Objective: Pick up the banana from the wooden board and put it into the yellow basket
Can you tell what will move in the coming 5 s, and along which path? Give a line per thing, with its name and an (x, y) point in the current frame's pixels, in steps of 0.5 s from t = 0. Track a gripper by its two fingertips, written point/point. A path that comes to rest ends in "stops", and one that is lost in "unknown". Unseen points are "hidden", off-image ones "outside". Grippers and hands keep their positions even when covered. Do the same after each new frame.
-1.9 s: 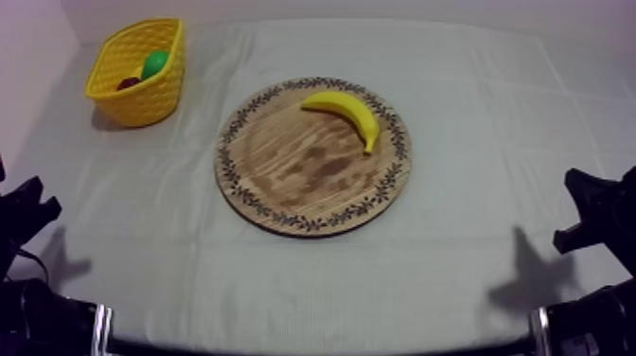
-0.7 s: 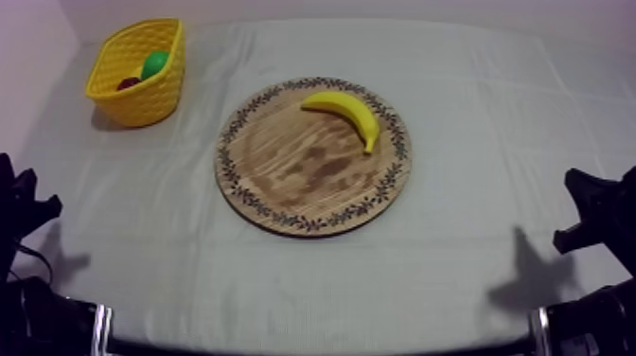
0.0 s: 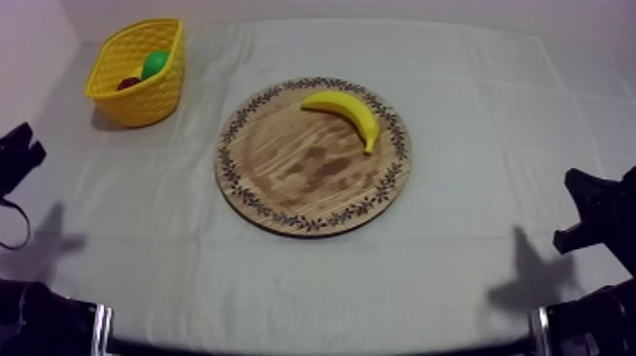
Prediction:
robot's left gripper: (25, 136)/(25, 136) (28, 70)/(28, 70) (62, 18)/(62, 18) outside outside outside outside (309, 5)/(309, 5) (291, 19)/(326, 9) (278, 48)/(341, 29) (297, 96)/(359, 87)

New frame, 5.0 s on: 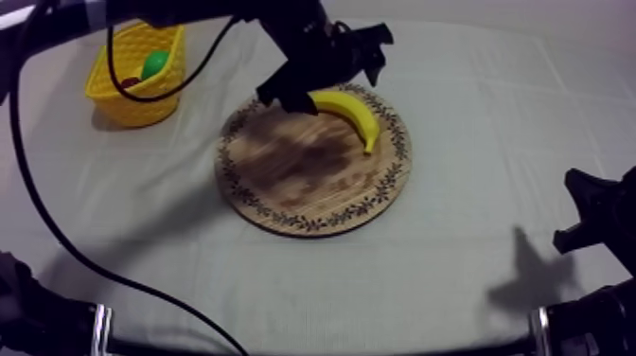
yellow banana: (349, 112) (349, 112) (349, 112) (349, 112) (349, 112) (349, 112) (348, 111) (337, 98) (254, 53) (153, 46) (101, 43)
robot's left gripper: (297, 96)/(359, 87) (310, 111)/(365, 100) (313, 95)/(360, 85) (314, 101)/(360, 95) (318, 113)/(362, 108) (327, 115)/(362, 109) (334, 118)/(358, 113) (325, 106)/(348, 101) (259, 64)/(284, 56) (145, 58)/(170, 48) (93, 40)/(117, 30)

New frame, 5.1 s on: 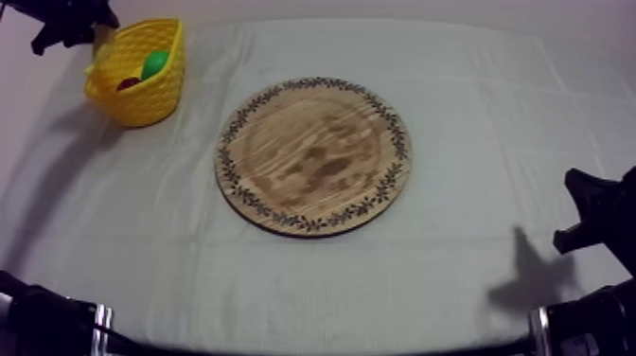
yellow banana: (93, 42) (103, 54) (113, 59) (122, 67) (129, 71) (131, 73) stops
robot's left gripper: (89, 39)/(112, 30) (98, 53)/(119, 50) (108, 54)/(128, 52) (112, 60)/(131, 58) (101, 67)/(140, 63) (95, 49)/(122, 43) (59, 49)/(61, 48) (24, 105)/(25, 105) (26, 163)/(26, 163) (38, 184)/(38, 184) (38, 185)/(38, 185)

